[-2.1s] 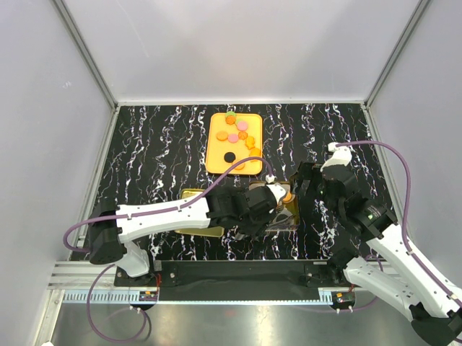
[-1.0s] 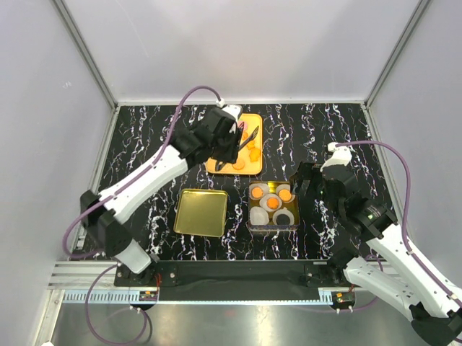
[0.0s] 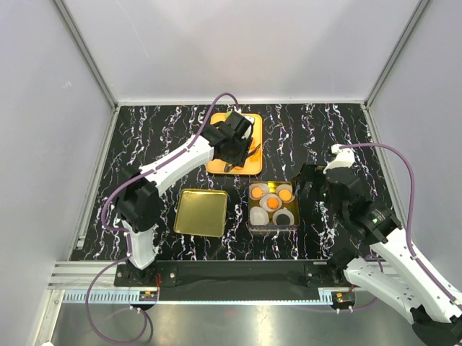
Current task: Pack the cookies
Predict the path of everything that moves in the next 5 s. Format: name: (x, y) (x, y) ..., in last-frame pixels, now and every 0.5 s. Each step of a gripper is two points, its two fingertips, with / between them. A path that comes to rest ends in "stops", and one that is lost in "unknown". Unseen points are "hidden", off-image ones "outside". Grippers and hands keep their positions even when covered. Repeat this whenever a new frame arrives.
orange fish-shaped cookie: (255, 154) (255, 154) (255, 154) (255, 154) (255, 154) (255, 154) (255, 154) (255, 153) (253, 150) (250, 144) (253, 153)

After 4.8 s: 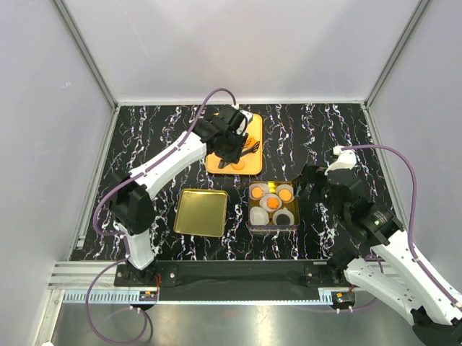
black metal tongs: (239, 154) (240, 176) (238, 204) (236, 216) (237, 218) (238, 216) (239, 215) (195, 153) (171, 146) (170, 150) (170, 150)
orange fish-shaped cookie: (250, 142) (258, 165) (260, 195) (258, 207) (259, 209) (258, 214) (256, 219) stops
robot's left gripper: (231, 158)/(237, 160) (230, 180)/(236, 184) (227, 210)/(233, 214) (224, 220)/(230, 225) (225, 220)/(232, 226) (225, 220)/(233, 227) (226, 216)/(234, 223) (185, 154)/(196, 154) (164, 150)/(174, 148) (161, 154)/(176, 150) (159, 153)/(178, 147)
robot's right gripper: (294, 180)/(319, 182) (292, 180)/(317, 182) (290, 179)/(315, 181) (290, 179)/(315, 181) (290, 179)/(315, 181) (290, 179)/(315, 182) (290, 180)/(315, 182) (287, 181)/(312, 183) (285, 183)/(309, 184) stops

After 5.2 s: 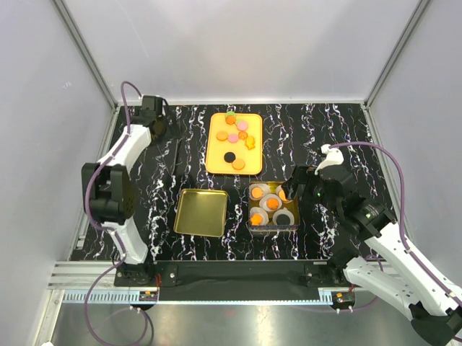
Santa tin lid with gold inside: (201, 213) (201, 213) (201, 213) (201, 213) (203, 212) (212, 200) (218, 191) (237, 190) (249, 183) (258, 171) (259, 163)
robot's left gripper: (158, 142)/(178, 136) (187, 158)/(206, 157) (178, 191)/(194, 189) (167, 204)/(182, 200) (181, 204)/(186, 202) (184, 198)/(184, 198) (192, 181)/(192, 181) (215, 179)/(215, 179) (225, 178)/(226, 178) (218, 158)/(235, 164) (241, 181)/(259, 203)
robot's right gripper: (283, 185)/(307, 185) (276, 188)/(299, 187) (271, 190)/(293, 189) (267, 192)/(288, 190) (267, 193)/(288, 191) (267, 193)/(288, 192) (262, 192)/(283, 190) (253, 187)/(273, 186) (259, 181)/(261, 181) (265, 171)/(267, 171) (269, 159)/(270, 160)

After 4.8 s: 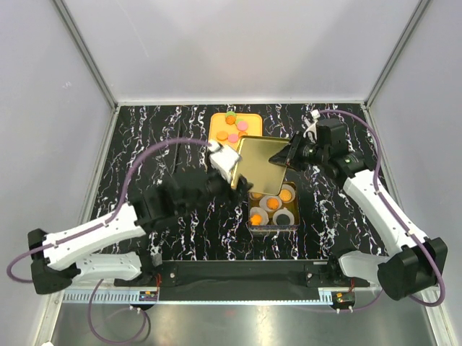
Santa tin lid with gold inside: (261, 165) (258, 161) (258, 157) (260, 156) (266, 159) (272, 164) (282, 177) (288, 190) (284, 194) (280, 197) (277, 199)
robot's left gripper: (235, 168)/(253, 184) (245, 177)/(262, 200) (247, 166)/(259, 179) (259, 173)/(260, 175) (269, 176)/(271, 178) (270, 180)/(272, 182) (279, 176)/(280, 176) (278, 186)/(279, 185) (275, 188)/(276, 187) (270, 191)/(271, 190) (268, 192)/(268, 191)
robot's right gripper: (271, 160)/(272, 161) (270, 155)/(271, 156) (270, 155)/(271, 156) (271, 152)/(273, 154) (277, 148)/(294, 156) (296, 145)/(316, 151) (299, 165)/(321, 173) (295, 180)/(316, 189) (292, 185)/(311, 194) (287, 188)/(305, 196) (286, 189)/(303, 197)

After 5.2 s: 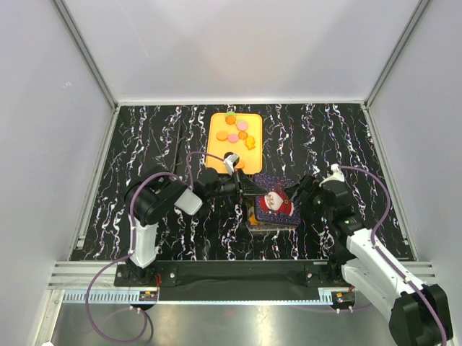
robot's left gripper: (267, 192)/(267, 191) (263, 192)/(263, 191) (258, 194)/(259, 191) (253, 195)/(254, 191) (248, 195)/(250, 190) (244, 194)/(247, 188) (239, 198)/(244, 191) (238, 199)/(246, 194) (239, 199)/(249, 195) stops
robot's right gripper: (286, 190)/(303, 198) (283, 191)/(300, 199) (281, 191)/(297, 199) (281, 193)/(297, 200) (282, 193)/(297, 200) (282, 193)/(297, 200) (283, 193)/(298, 200) (282, 191)/(297, 198) (282, 190)/(297, 196) (281, 191)/(294, 196) (282, 190)/(293, 194)

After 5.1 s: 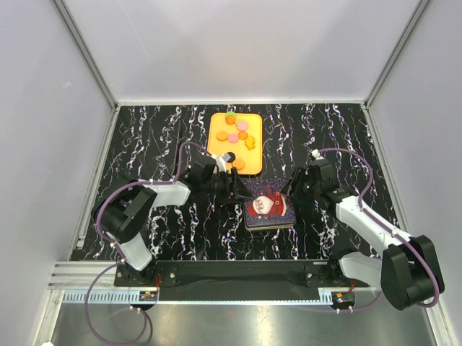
Santa tin lid with gold inside: (269, 203) (268, 204) (268, 204) (266, 202) (265, 200) (264, 199) (265, 199) (266, 199) (264, 197) (261, 194) (260, 194)
square cookie tin with paper cups: (269, 205) (269, 205) (269, 205) (267, 204) (265, 203) (264, 203) (265, 203) (266, 202) (265, 200) (262, 197) (261, 197)
robot's left gripper: (242, 200)/(252, 196) (241, 197)/(253, 193) (241, 195)/(254, 191) (241, 192)/(255, 188) (234, 182)/(250, 179) (228, 189)/(243, 185) (237, 200)/(251, 196) (240, 201)/(252, 196) (241, 197)/(254, 191) (221, 194)/(239, 190) (229, 159)/(248, 161)
robot's right gripper: (282, 191)/(293, 195) (279, 192)/(294, 197) (279, 191)/(297, 197) (277, 191)/(291, 195) (275, 188)/(289, 192) (274, 187)/(288, 191) (273, 187)/(288, 192) (272, 188)/(287, 193) (271, 185)/(287, 189) (267, 183)/(283, 187) (266, 183)/(281, 186)

